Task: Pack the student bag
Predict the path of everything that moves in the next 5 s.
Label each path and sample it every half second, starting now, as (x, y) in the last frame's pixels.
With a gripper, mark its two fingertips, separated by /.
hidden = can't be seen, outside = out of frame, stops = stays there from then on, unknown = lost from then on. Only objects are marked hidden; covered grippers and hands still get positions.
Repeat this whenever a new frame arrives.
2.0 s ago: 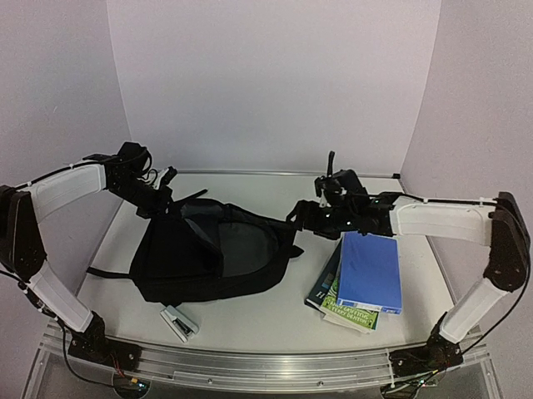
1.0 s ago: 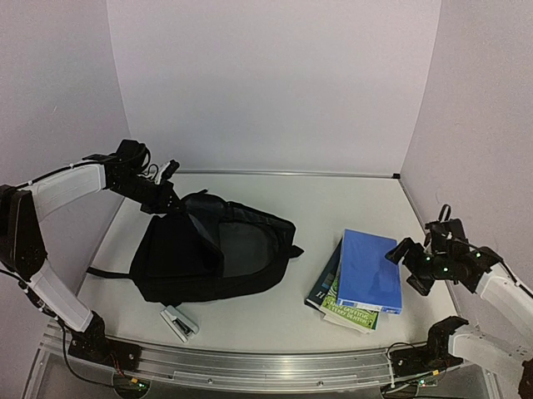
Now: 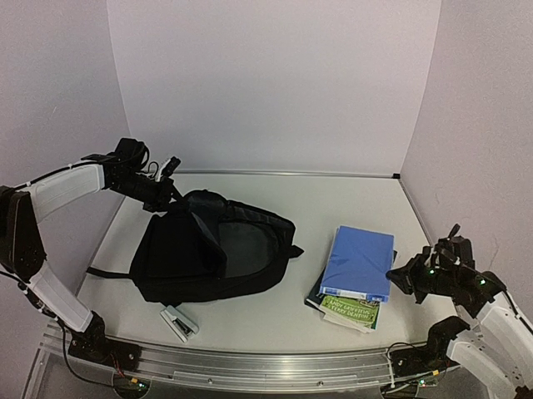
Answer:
black backpack: (211, 251) (211, 251) (211, 251) (211, 251) (211, 251) (210, 251) (210, 250) (209, 249) (206, 246) (202, 244) (202, 244)
blue binder: (359, 263) (382, 236) (375, 217) (337, 205) (321, 207) (316, 193) (310, 168) (294, 168) (261, 201) (236, 214) (213, 231)
left gripper: (187, 204)/(184, 207) (187, 202)/(185, 205) (185, 203)/(183, 206) (184, 203)/(183, 207) (184, 204)/(182, 207) (186, 200)/(184, 203) (189, 194)/(187, 197) (194, 188)/(192, 191) (202, 181)/(201, 184) (212, 176)/(210, 180) (214, 174)/(212, 177)
right gripper: (386, 274)/(389, 278) (403, 229)/(407, 233) (394, 203)/(398, 207) (343, 192)/(348, 194) (322, 194)/(327, 194) (319, 182)/(324, 183) (317, 160)/(322, 163) (304, 161)/(308, 164) (272, 192)/(277, 195) (246, 204)/(250, 209) (222, 229)/(226, 234)

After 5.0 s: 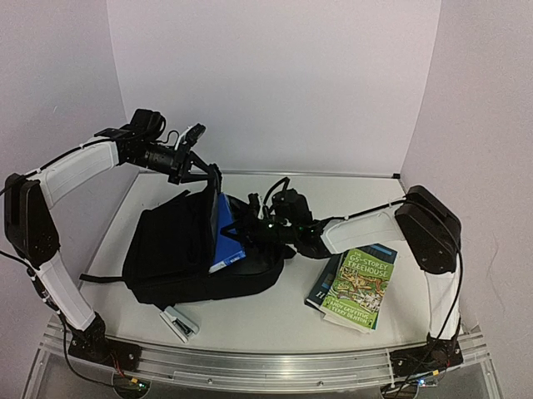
blue binder: (212, 232) hidden (195, 245) (203, 248) stops
light green 65-Storey Treehouse book: (358, 289) (358, 289) (358, 289) (358, 289) (358, 289) (357, 289) (359, 288) (361, 280) (361, 263) (359, 229) (358, 211)
dark green 104-Storey Treehouse book: (355, 292) (355, 292) (355, 292) (355, 292) (355, 292) (355, 292) (356, 290) (355, 287) (350, 284) stops
dark blue Humor book: (351, 276) (351, 276) (351, 276) (351, 276) (351, 276) (350, 276) (348, 275) (345, 273) (340, 269) stops
left gripper: (214, 174)/(212, 177) (217, 170)/(216, 174) (212, 171)/(211, 175) (199, 176)/(197, 179) (192, 184)/(190, 188) stops
right gripper: (221, 231)/(225, 235) (202, 235)/(206, 240) (207, 223)/(215, 238) (248, 203)/(262, 221) (349, 230)/(371, 250) (372, 260)/(391, 281) (372, 263)/(386, 279) (371, 254)/(379, 264) (376, 234)/(382, 241) (369, 200)/(375, 204) (354, 185)/(364, 185)

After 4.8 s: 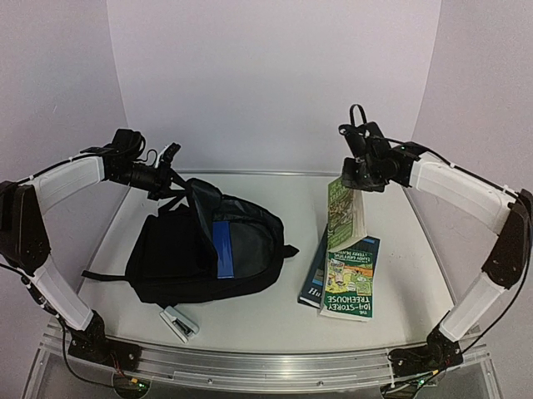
light green 65-Storey Treehouse book: (346, 212) (382, 208) (385, 214) (379, 220) (376, 222) (376, 224) (367, 206) (355, 182) (330, 171) (271, 212) (241, 228)
left gripper: (191, 188)/(189, 191) (191, 189)/(190, 192) (192, 189)/(190, 192) (192, 189)/(190, 192) (192, 189)/(190, 192) (192, 189)/(190, 192) (192, 186)/(191, 189) (194, 181)/(192, 185) (198, 178)/(196, 182) (207, 180)/(205, 184) (208, 180)/(207, 184)
right gripper: (343, 184)/(353, 185) (374, 187)/(384, 185) (375, 194)/(385, 191) (369, 200)/(379, 197) (364, 202)/(376, 200) (366, 205)/(378, 203) (359, 185)/(370, 185) (349, 156)/(357, 159) (326, 142)/(331, 147) (266, 183)/(271, 188) (239, 200)/(245, 206)

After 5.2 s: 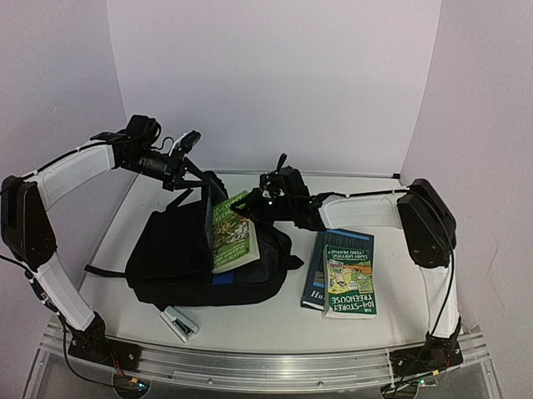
blue binder: (205, 255) hidden hidden hidden hidden (196, 255) stops
light green 65-Storey Treehouse book: (231, 233) (217, 248) (217, 254) (216, 254) (213, 254) hidden hidden hidden hidden hidden hidden
left gripper: (209, 180)/(207, 184) (209, 182)/(207, 185) (209, 182)/(207, 186) (209, 183)/(207, 186) (209, 183)/(207, 186) (207, 182)/(205, 186) (199, 181)/(197, 185) stops
right gripper: (231, 206)/(236, 212) (219, 223)/(224, 232) (222, 227)/(229, 241) (225, 232)/(231, 243) (221, 247)/(225, 252) (205, 244)/(210, 251) (220, 221)/(229, 235) (285, 231)/(304, 248) (347, 268)/(373, 286) (361, 278)/(387, 297) (357, 289)/(380, 305)

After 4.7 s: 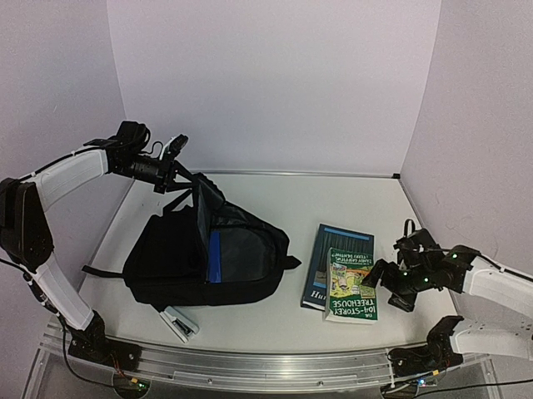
dark green 104-Storey Treehouse book: (351, 286) (349, 285) (355, 265) (369, 228) (380, 220) (390, 238) (395, 251) (394, 252) (381, 199) (321, 203) (266, 238)
dark blue Humor book: (338, 269) (338, 268) (339, 265) (344, 262) stops
left gripper: (198, 182)/(197, 185) (198, 182)/(197, 185) (198, 182)/(197, 185) (198, 182)/(197, 185) (198, 182)/(197, 185) (199, 182)/(197, 185) (199, 182)/(197, 185) (199, 182)/(197, 185) (199, 178)/(197, 181) (211, 176)/(209, 180) (222, 175)/(220, 179)
right gripper: (361, 283)/(388, 302) (354, 294)/(373, 309) (358, 278)/(372, 289) (372, 239)/(382, 247) (383, 228)/(392, 234) (390, 241)/(400, 246) (394, 250)/(405, 253) (391, 250)/(401, 253) (380, 201)/(388, 205) (325, 204)/(333, 209) (272, 235)/(279, 240)

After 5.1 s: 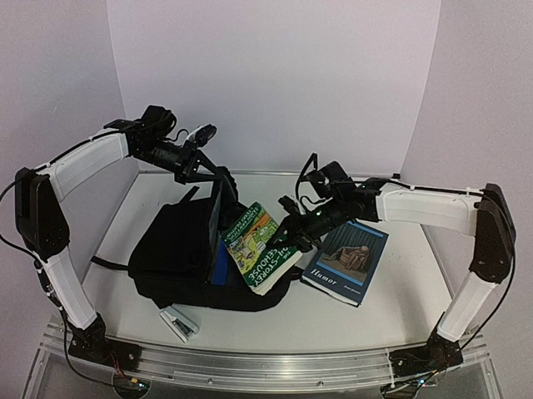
dark green 104-Storey Treehouse book: (261, 248) (241, 244) (220, 241) (199, 237) (192, 237) (193, 241) hidden hidden hidden hidden hidden
left gripper: (222, 175)/(221, 178) (222, 175)/(220, 178) (222, 175)/(220, 179) (222, 174)/(220, 177) (221, 172)/(219, 175) (221, 172)/(219, 176) (221, 173)/(219, 176) (214, 177)/(212, 180) (195, 183)/(193, 186) (190, 187)/(188, 191) (190, 190)/(188, 193)
right gripper: (266, 245)/(273, 250) (246, 245)/(252, 250) (226, 245)/(232, 250) (206, 243)/(211, 249) (199, 239)/(205, 251) (209, 240)/(213, 251) (201, 246)/(204, 252) (209, 239)/(215, 246) (250, 214)/(265, 228) (334, 225)/(359, 241) (376, 242)/(394, 263)

